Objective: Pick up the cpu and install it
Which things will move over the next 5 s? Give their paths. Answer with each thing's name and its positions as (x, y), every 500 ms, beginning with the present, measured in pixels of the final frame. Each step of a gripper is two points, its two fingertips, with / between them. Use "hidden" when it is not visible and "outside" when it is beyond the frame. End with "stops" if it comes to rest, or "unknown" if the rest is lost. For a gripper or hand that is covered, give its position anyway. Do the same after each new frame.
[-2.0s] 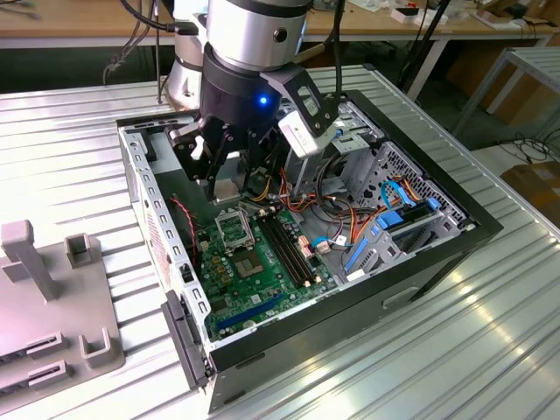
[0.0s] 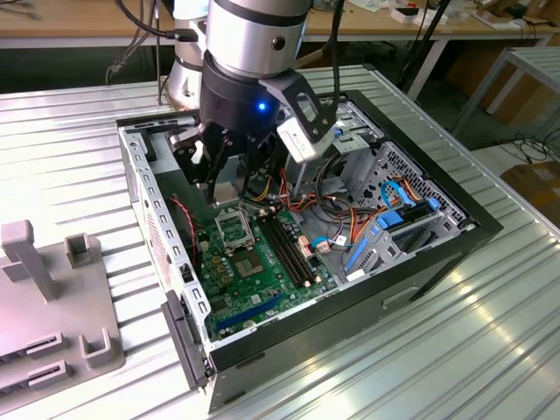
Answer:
square silver CPU: (225, 194) (225, 195) (225, 195) (225, 196) (225, 196) (225, 197) (225, 199) (227, 201) (230, 202) (232, 204) (234, 206)
gripper: (237, 191)/(209, 198) (237, 193)/(209, 199) (237, 193)/(209, 200) (237, 194)/(209, 200) (237, 194)/(209, 201) (236, 195)/(209, 202) (236, 197)/(209, 204) (238, 200)/(211, 207) (242, 200)/(215, 207) (244, 201)/(217, 208) (244, 204)/(218, 211)

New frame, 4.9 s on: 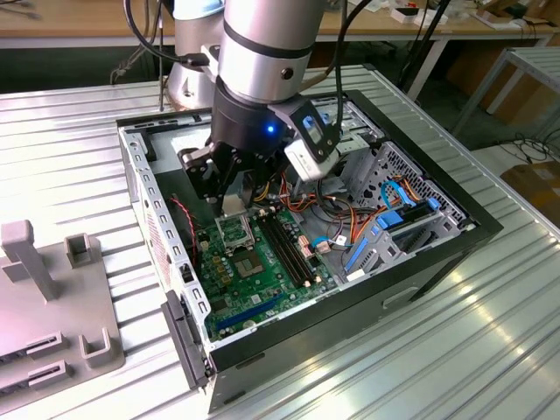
square silver CPU: (234, 206) (234, 208) (234, 209) (235, 210) (235, 210) (235, 210) (236, 210) (246, 212) (256, 215) (256, 221) (257, 228)
gripper: (244, 203)/(218, 210) (245, 206)/(218, 213) (245, 207)/(219, 214) (246, 208)/(220, 215) (246, 208)/(220, 215) (246, 208)/(220, 215) (247, 209)/(220, 216) (260, 210)/(235, 217) (265, 212)/(242, 219) (265, 216)/(241, 223) (265, 222)/(242, 229)

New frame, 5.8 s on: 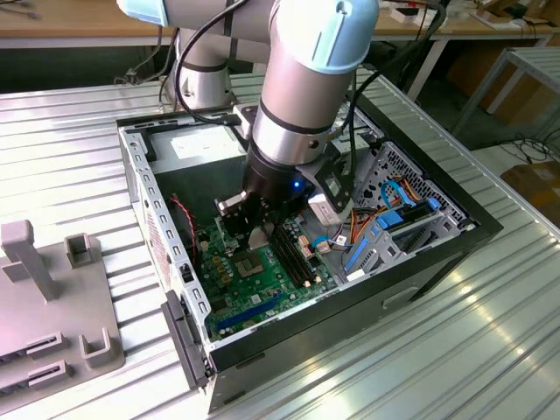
square silver CPU: (258, 239) (256, 244) (254, 250) (253, 255) (251, 258) (250, 261) stops
gripper: (266, 237)/(243, 245) (262, 243)/(240, 251) (261, 248)/(239, 256) (260, 251)/(239, 259) (259, 254)/(237, 261) (259, 258)/(237, 265) stops

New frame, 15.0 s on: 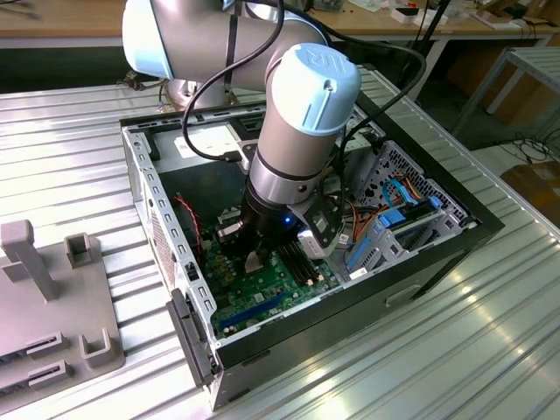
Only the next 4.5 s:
gripper: (261, 258)/(241, 264) (261, 258)/(241, 264) (262, 258)/(241, 264) (264, 257)/(239, 263) (265, 251)/(241, 258) (259, 251)/(247, 254) (253, 253)/(253, 253) stops

